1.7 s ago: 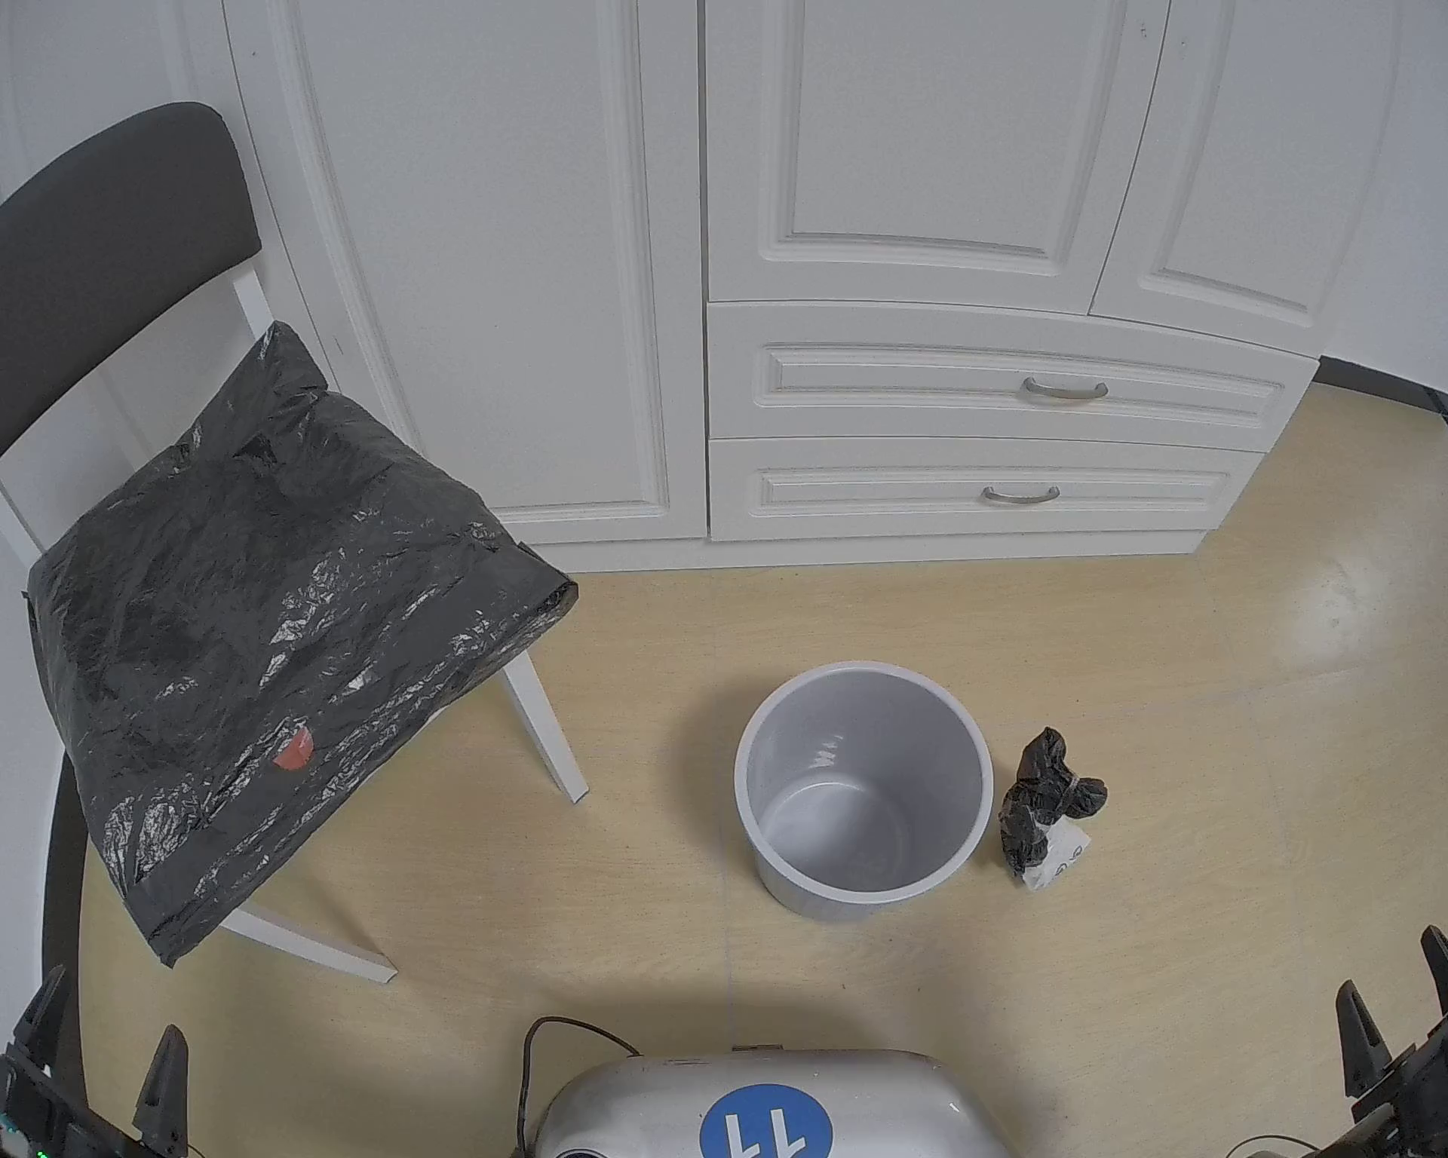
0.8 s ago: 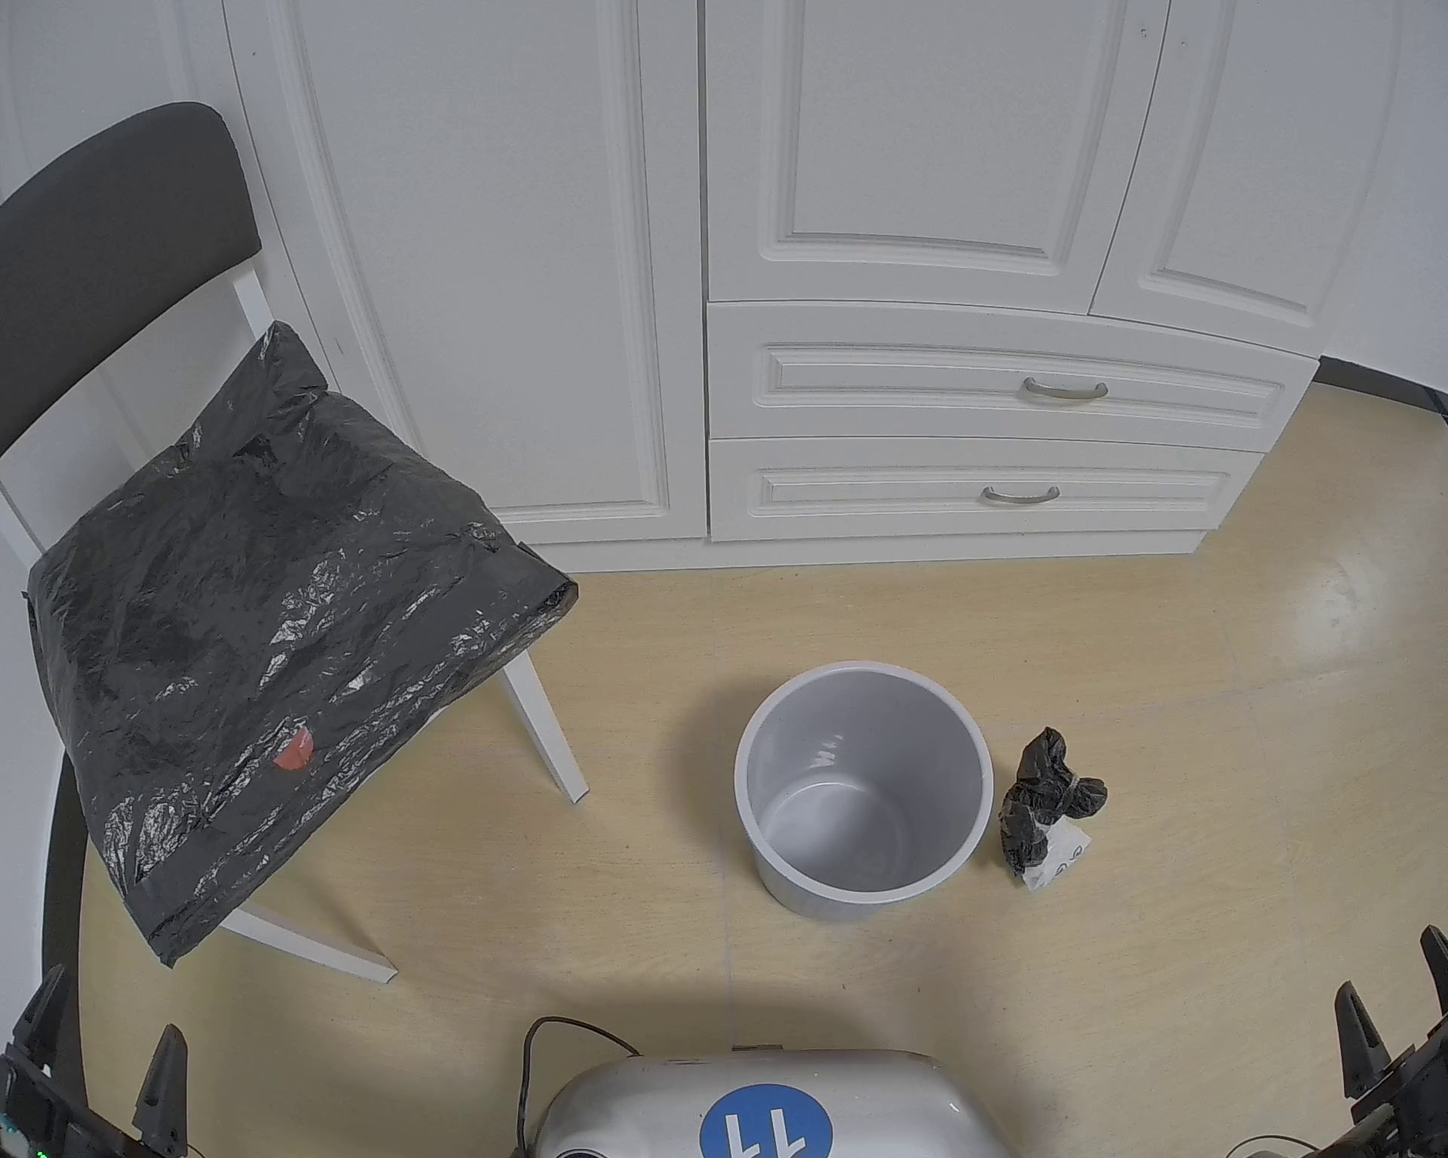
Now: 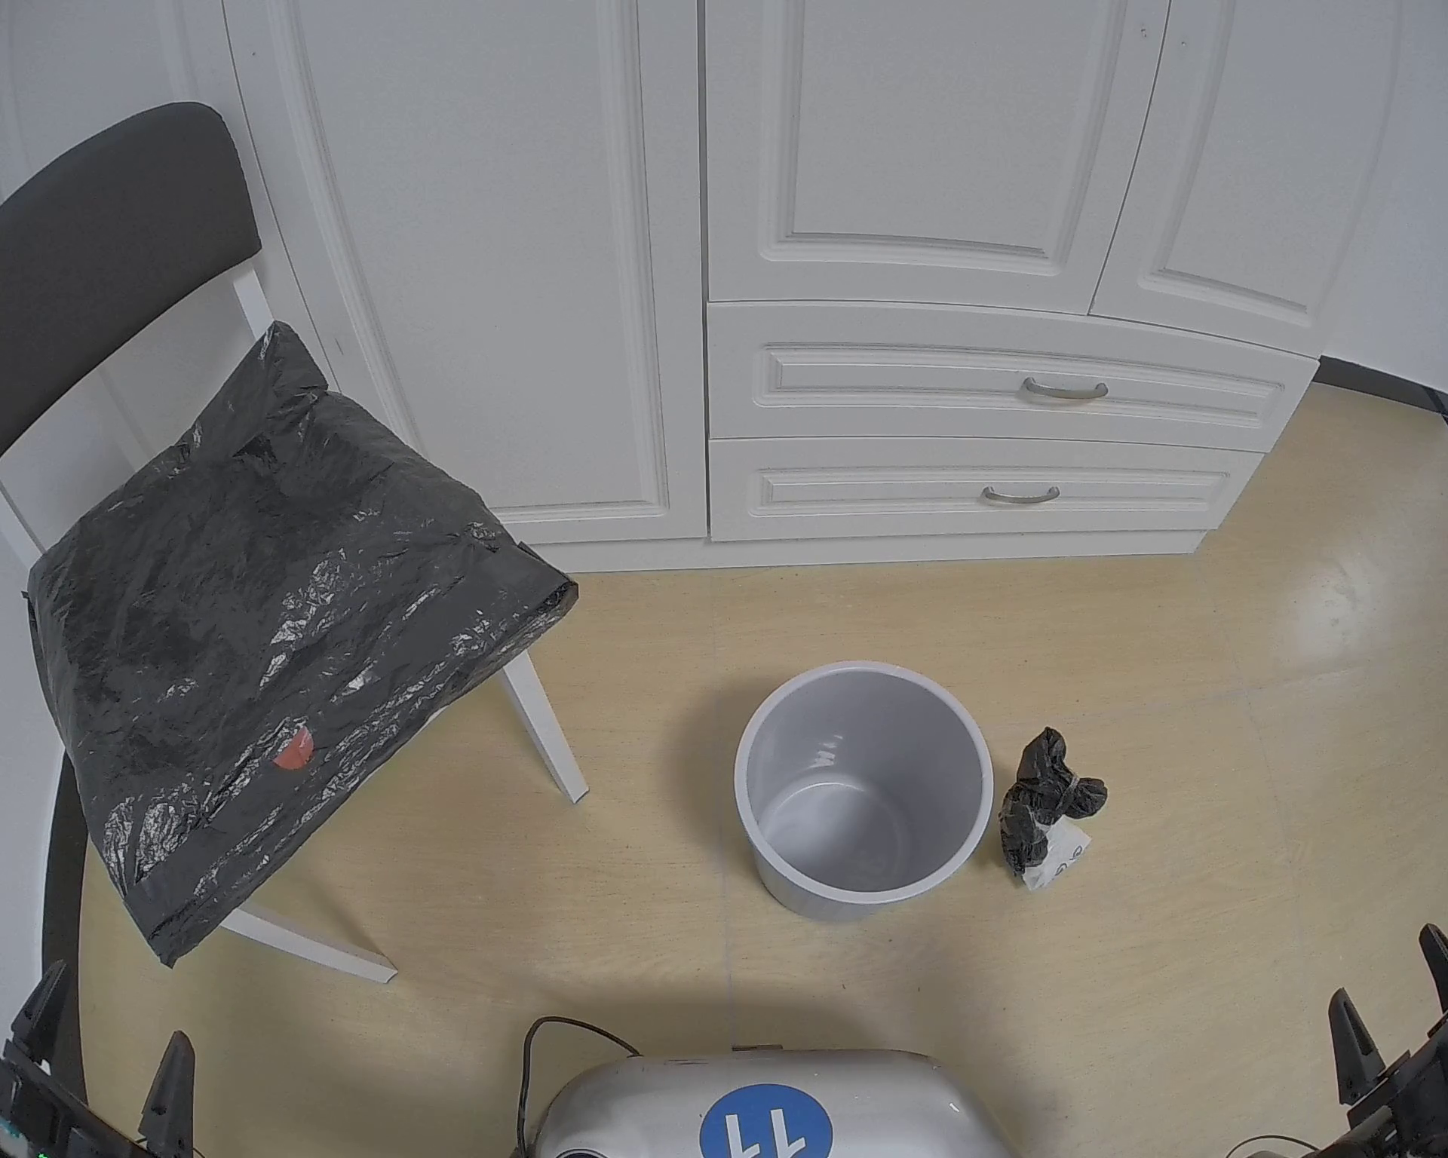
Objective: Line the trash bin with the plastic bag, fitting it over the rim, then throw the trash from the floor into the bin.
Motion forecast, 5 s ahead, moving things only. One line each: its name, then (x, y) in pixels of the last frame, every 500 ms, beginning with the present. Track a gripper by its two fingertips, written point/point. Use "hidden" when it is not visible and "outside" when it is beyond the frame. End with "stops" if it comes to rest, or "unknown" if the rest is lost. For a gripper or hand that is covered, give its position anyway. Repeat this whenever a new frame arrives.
black plastic bag with orange drawstring: (267, 626) (267, 626) (267, 626) (267, 626) (267, 626) (267, 621) (266, 603) (265, 585) stops
robot's left gripper: (70, 972)/(183, 1039) (65, 971)/(175, 1032) outside/(50, 956) (15, 828)/(121, 884) (106, 871)/(217, 917) (101, 870)/(207, 916) (59, 796)/(161, 831) (30, 753)/(132, 783) (39, 736)/(141, 762) (91, 727)/(197, 763) (126, 717)/(232, 750)
robot's right gripper: (1337, 996)/(1422, 934) (1345, 988)/(1424, 935) (1345, 988)/(1427, 929) (1436, 892)/outside (1385, 745)/outside (1343, 754)/(1414, 710) (1354, 740)/(1423, 696) (1360, 728)/(1427, 687) (1368, 719)/(1432, 682) stops

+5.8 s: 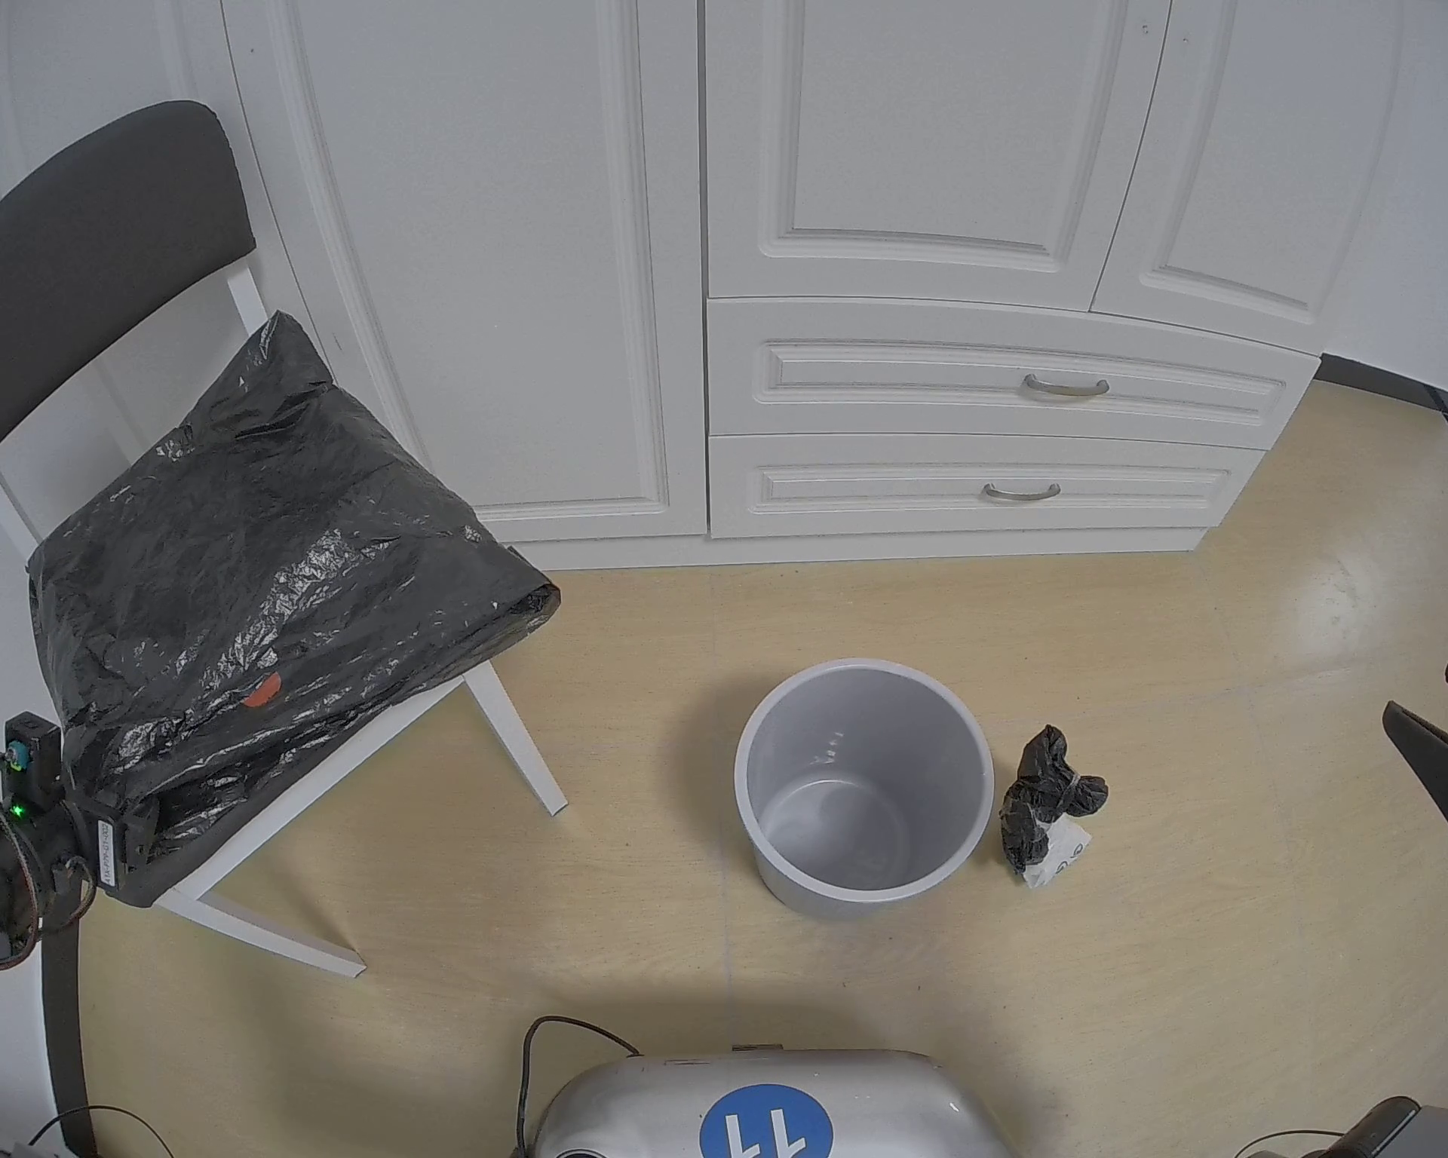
black plastic bag with orange drawstring: (260, 590) (255, 595) (253, 599) (250, 605) (248, 610) (247, 602) (253, 597) (269, 588) (319, 571) (359, 571) (345, 551)
robot's left gripper: (48, 759)/(150, 803) outside/(80, 797) outside/(65, 802) outside/(73, 830) (2, 828)/(85, 849) outside/(46, 781) (4, 776)/(64, 760) (58, 734)/(62, 732) (170, 622)/(175, 622) (160, 448)/(165, 445) (125, 346)/(128, 340)
robot's right gripper: (1390, 711)/outside (1386, 715)/(1444, 674) (1386, 713)/(1441, 676) (1393, 705)/(1445, 670) (1392, 706)/(1443, 668) (1396, 701)/(1446, 663) (1397, 701)/(1446, 663) (1400, 704)/outside (1381, 632)/(1429, 601) (1243, 650)/(1315, 601) (1069, 769)/(1171, 685)

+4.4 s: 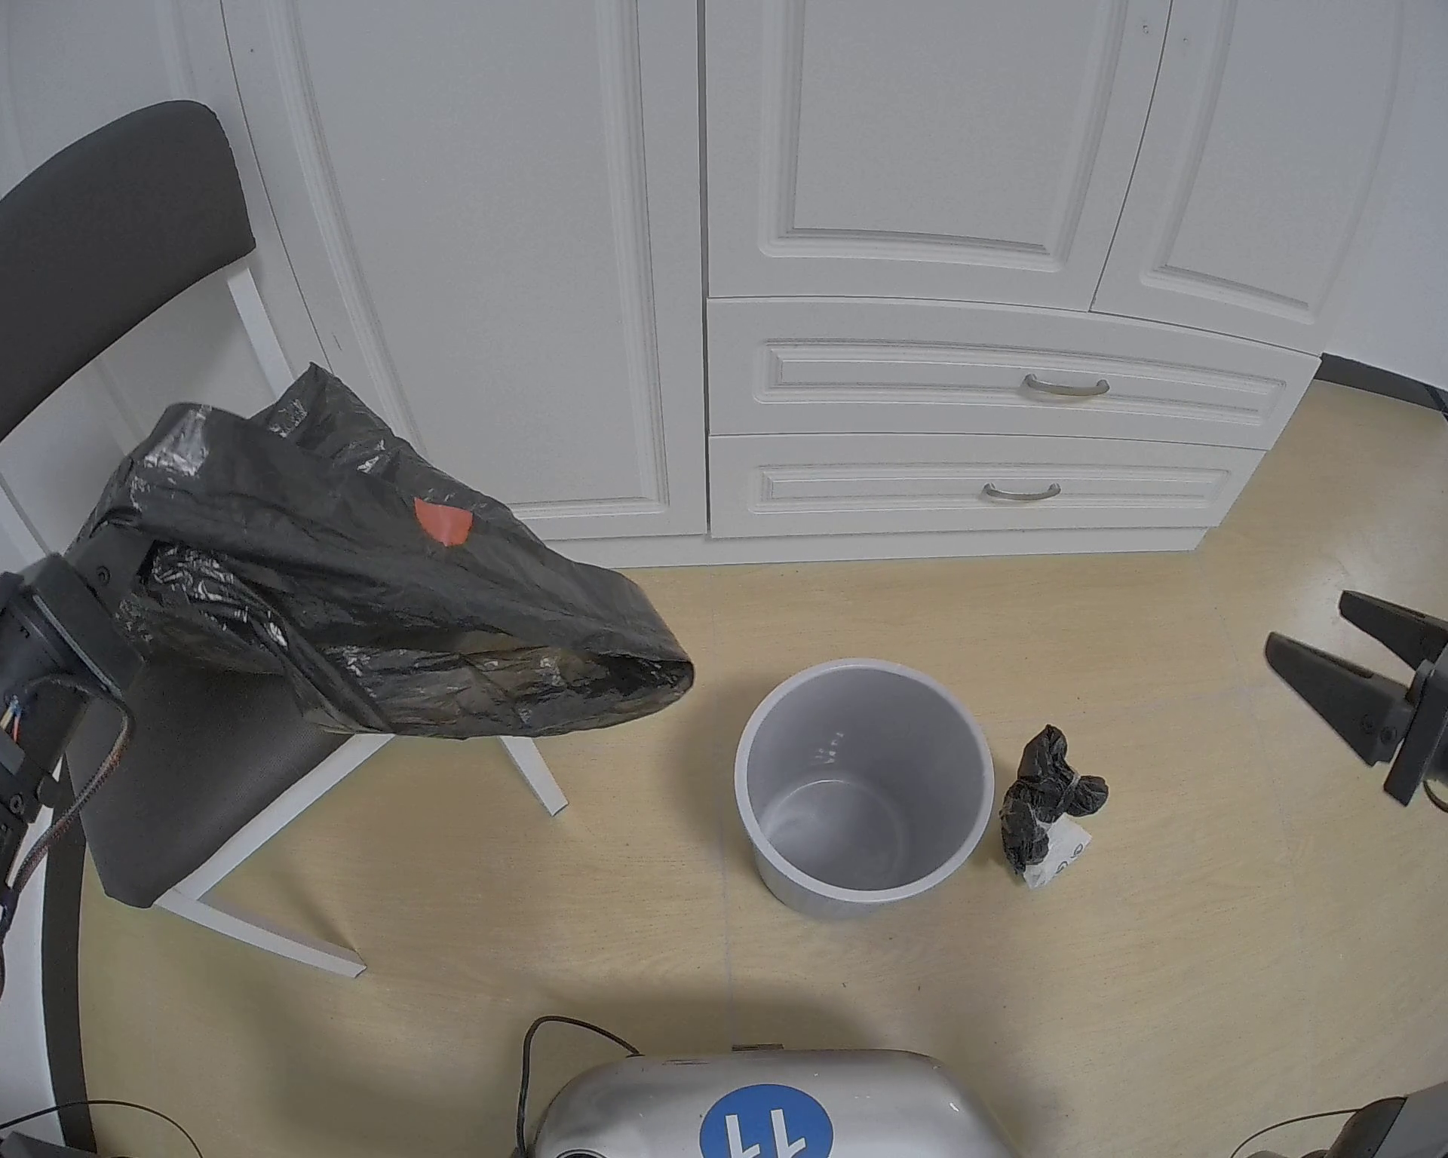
black plastic bag with orange drawstring: (362, 574) (348, 555) (336, 543) (329, 546) (328, 552) (318, 535) (314, 526) (317, 529) (481, 569) (705, 615) (950, 680)
robot's left gripper: (169, 478)/(174, 476) (129, 350)/(132, 345) (120, 342)/(122, 336) (114, 337)/(117, 331) (112, 337)/(114, 332) (108, 335)/(110, 330) (93, 331)/(95, 325) (95, 335)/(97, 329) (144, 384)/(146, 379) (455, 499)/(462, 496) (746, 634)/(755, 634)
robot's right gripper: (1273, 646)/(1341, 604) (1104, 763)/(1201, 682) (850, 708)/(990, 653) (697, 794)/(848, 746) (676, 727)/(829, 713) (682, 650)/(829, 666) (698, 654)/(840, 670) (718, 636)/(813, 655) (846, 575)/(853, 576) (1116, 469)/(1122, 470) (1354, 505)/(1357, 505)

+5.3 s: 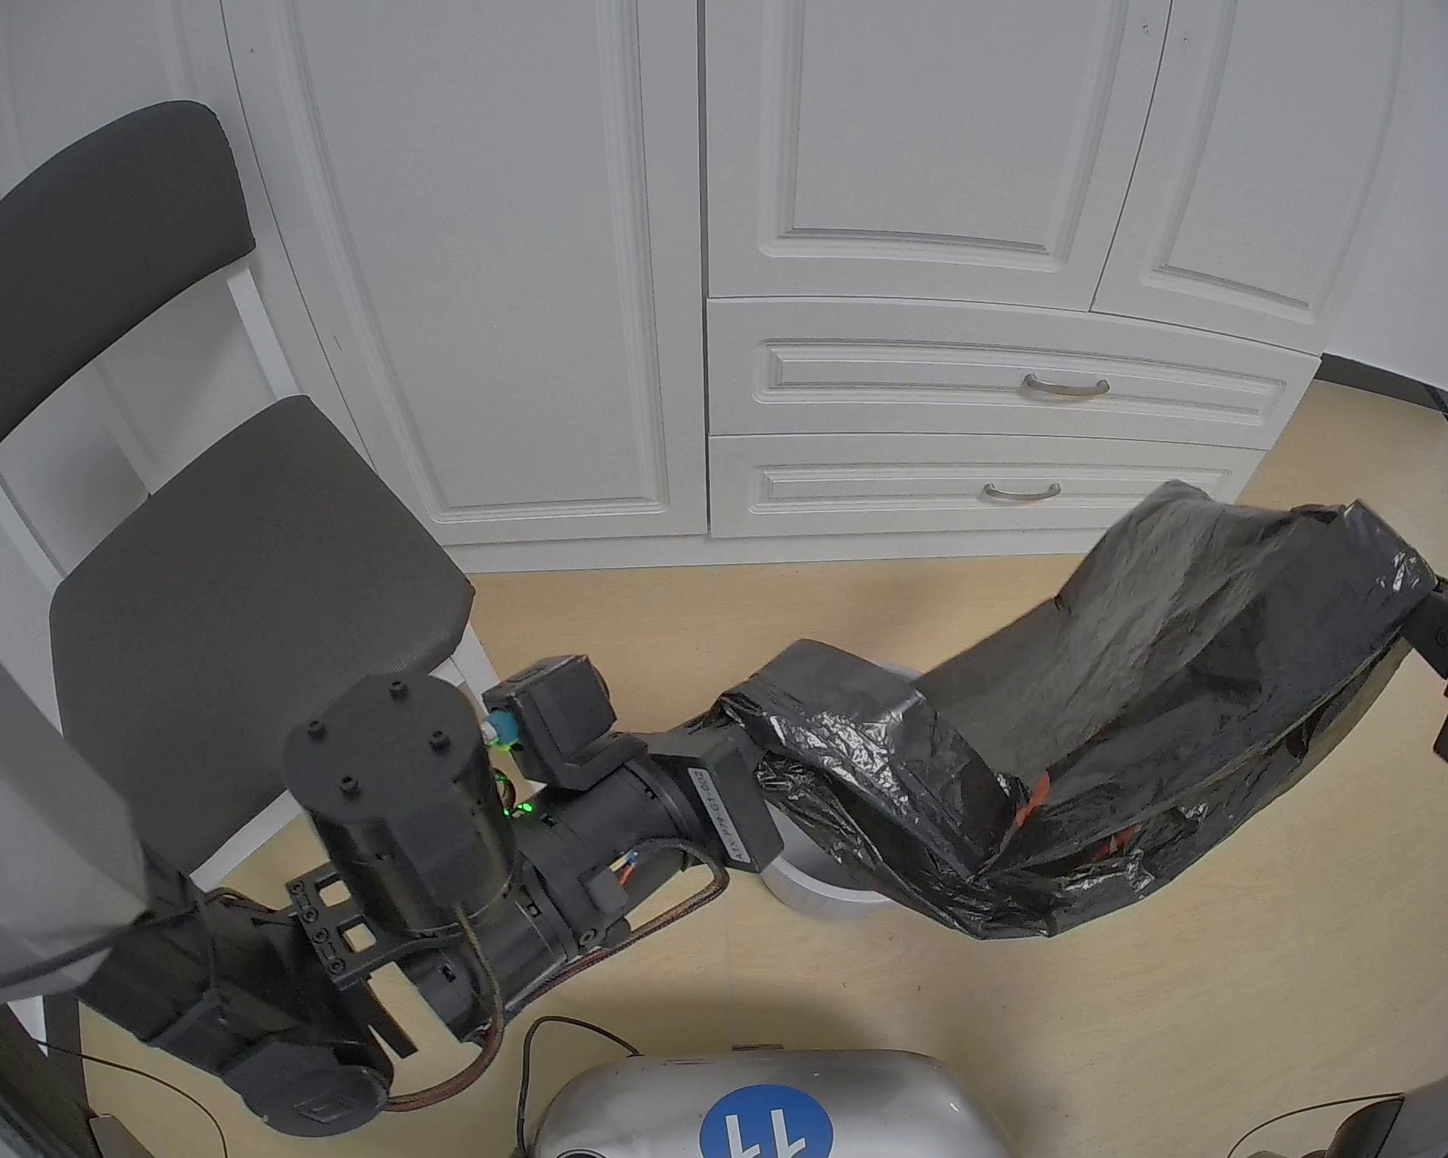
black plastic bag with orange drawstring: (1097, 719) (1067, 665) (1036, 611) (1005, 565) (989, 581) (1002, 677) (974, 780) (934, 836) (917, 812) (901, 787) (882, 779)
robot's left gripper: (780, 693)/(788, 693) (791, 593)/(799, 591) (746, 450)/(753, 447) (701, 370)/(707, 367) (665, 364)/(671, 361) (695, 502)/(702, 501) (695, 831)/(703, 832) (701, 874)/(707, 874) (702, 862)/(709, 862) (661, 881)/(772, 876) (687, 854)/(793, 839)
robot's right gripper: (1346, 564)/(1349, 562) (1348, 535)/(1351, 534) (1338, 502)/(1341, 501) (1316, 475)/(1319, 475) (1247, 468)/(1250, 469) (1236, 550)/(1239, 549) (1199, 846)/(1202, 839) (1044, 848)/(1048, 841) (871, 828)/(876, 823) (786, 824)/(792, 821) (818, 754)/(824, 752)

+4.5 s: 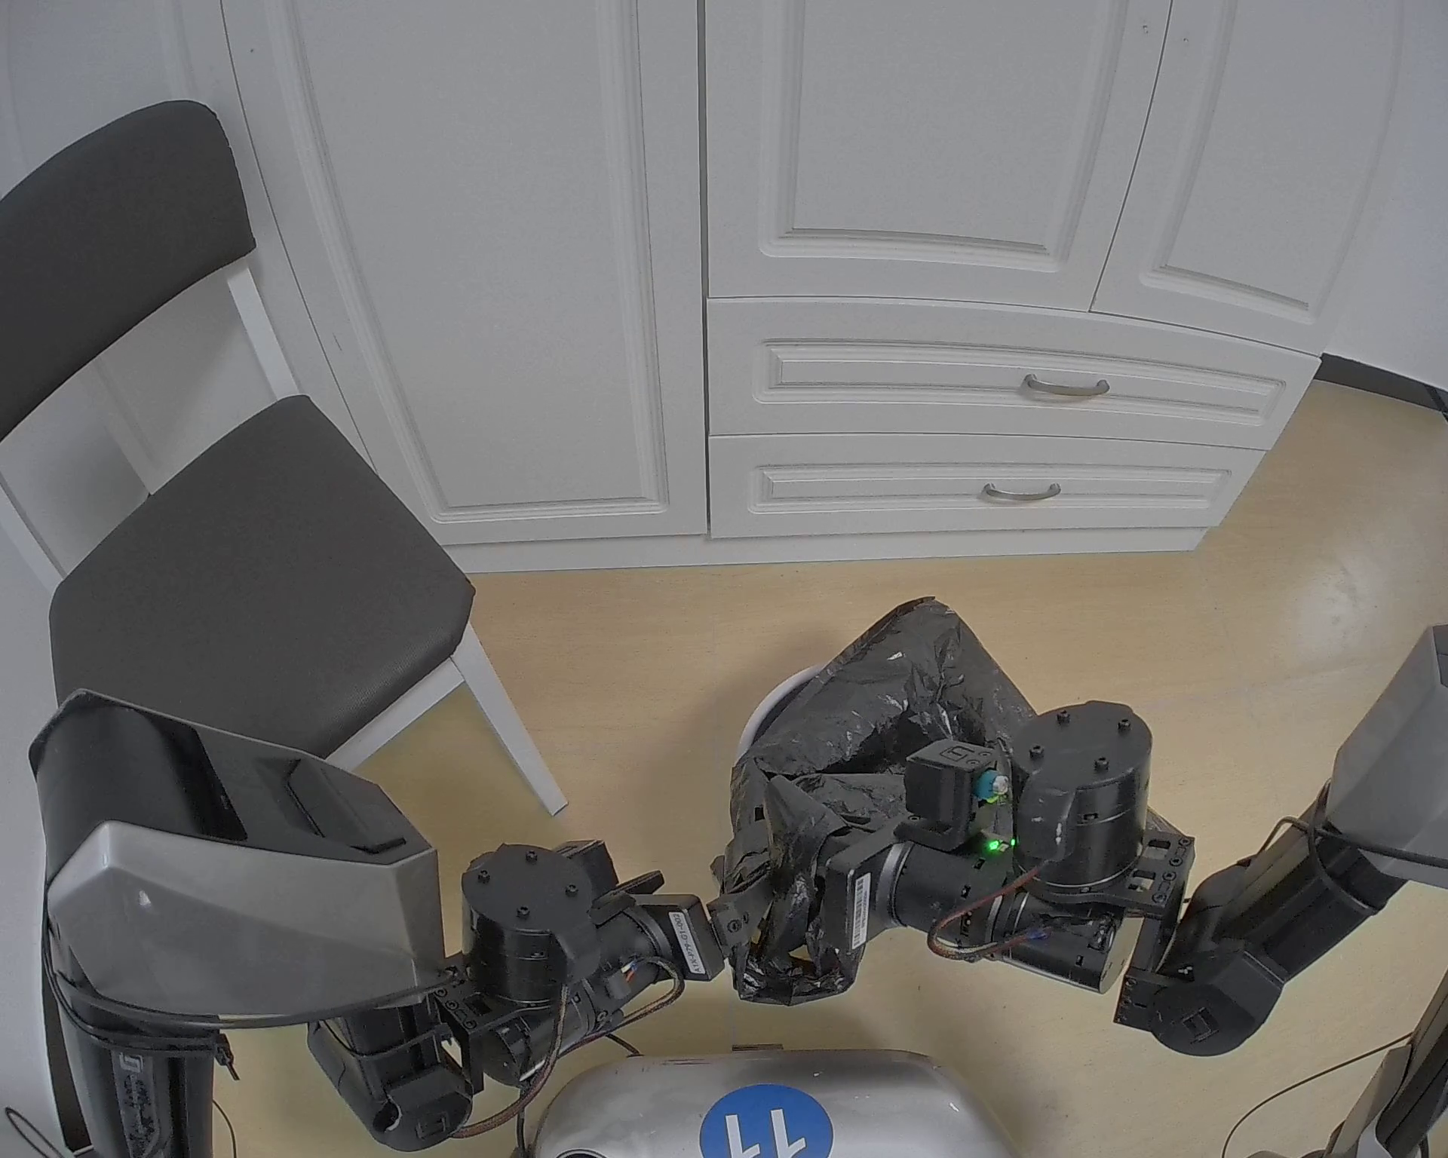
black plastic bag with orange drawstring: (901, 787) (882, 779) (864, 771) (862, 769) (861, 767) (859, 760) (861, 752) (870, 753) (846, 746) (830, 739) (839, 681)
robot's left gripper: (661, 881)/(772, 876) (687, 854)/(793, 839) (687, 833)/(788, 806) (721, 836)/(820, 813) (730, 848)/(828, 828) (740, 847)/(842, 835) (745, 846)/(846, 837) (774, 843)/(808, 840) (783, 838)/(789, 837) (776, 813)/(782, 813) (755, 733)/(762, 732)
robot's right gripper: (786, 824)/(792, 821) (818, 754)/(824, 752) (853, 712)/(858, 711) (820, 703)/(826, 702) (800, 703)/(806, 703) (792, 704)/(797, 705) (736, 723)/(742, 723) (735, 730)/(742, 730) (767, 711)/(784, 710) (833, 713)/(949, 680) (1013, 602)/(1115, 582)

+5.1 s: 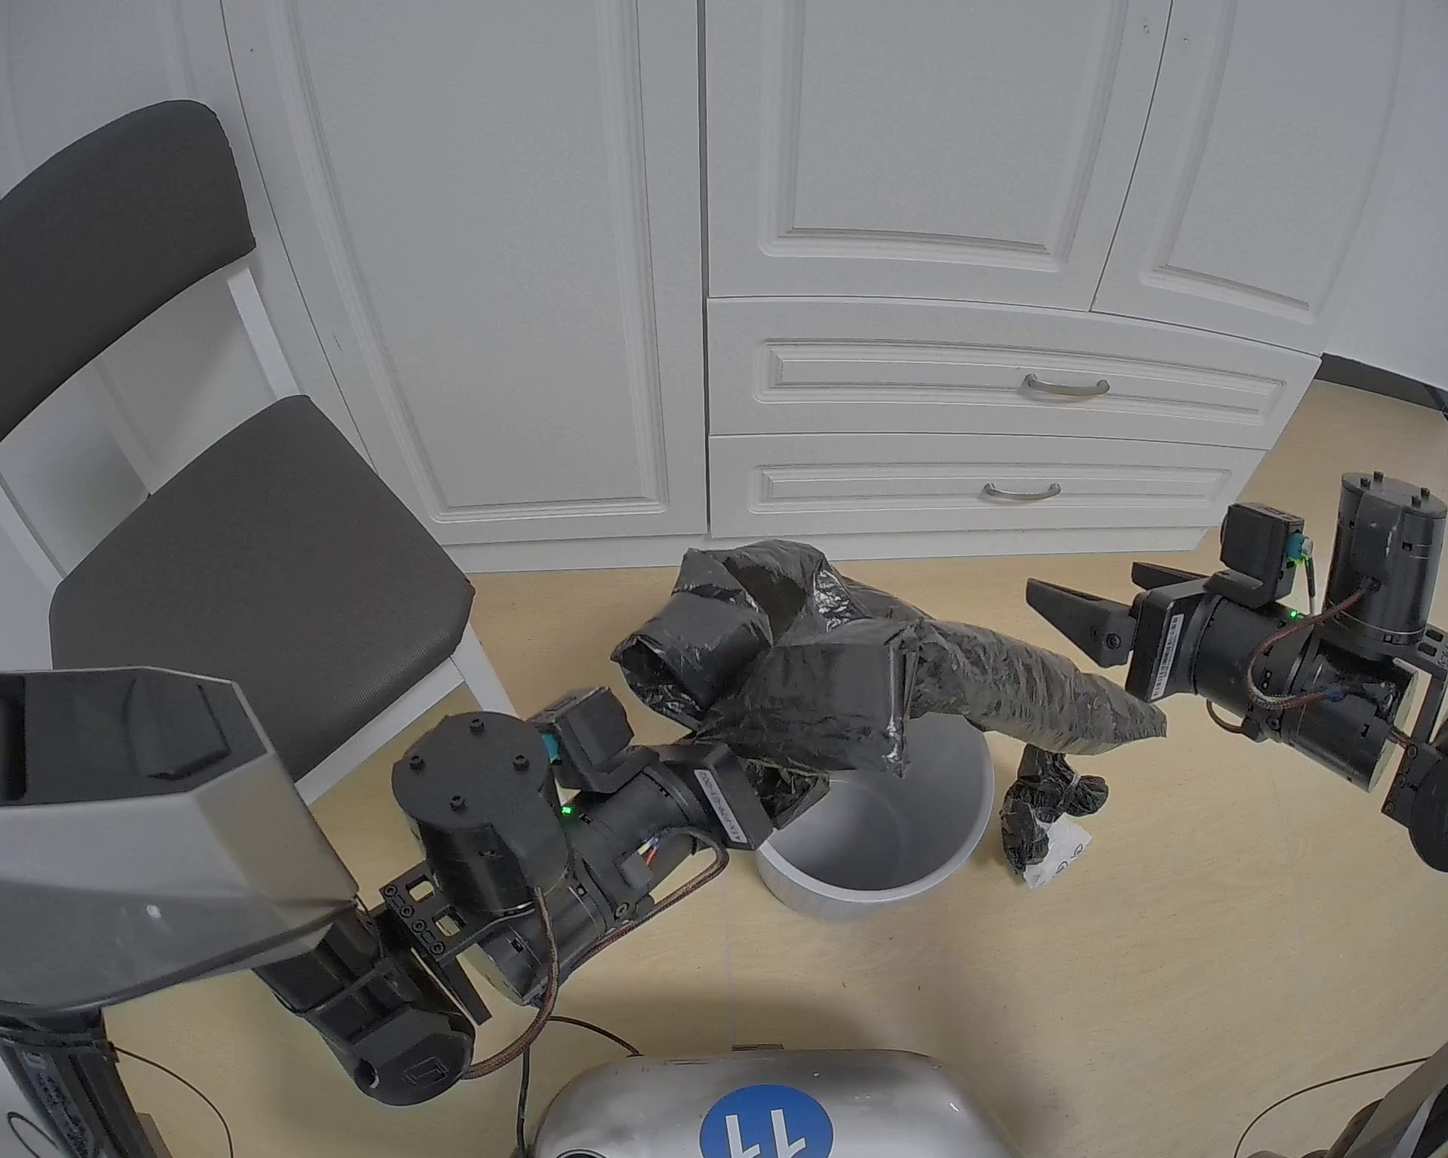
black plastic bag with orange drawstring: (842, 667) (837, 620) (897, 582) (920, 593) (889, 678) (888, 682) (876, 683) (859, 701) (855, 703) (855, 692) (829, 708)
robot's left gripper: (763, 708)/(769, 707) (753, 685)/(760, 683) (753, 558)/(760, 551) (856, 620)/(863, 613) (805, 725)/(811, 719) (792, 724)/(798, 719) (783, 721)/(789, 716) (782, 723)/(787, 718) (774, 714)/(780, 710) (769, 711)/(775, 707) (763, 712)/(768, 707)
robot's right gripper: (1034, 590)/(1134, 573) (1072, 600)/(1170, 582) (1150, 597)/(1243, 571) (1210, 600)/(1215, 599) (1200, 609)/(1205, 607) (1171, 663)/(1176, 661) (1082, 685)/(1086, 683) (935, 744)/(940, 742) (1052, 681)/(1057, 679) (1071, 640)/(1075, 639) (919, 732)/(923, 731)

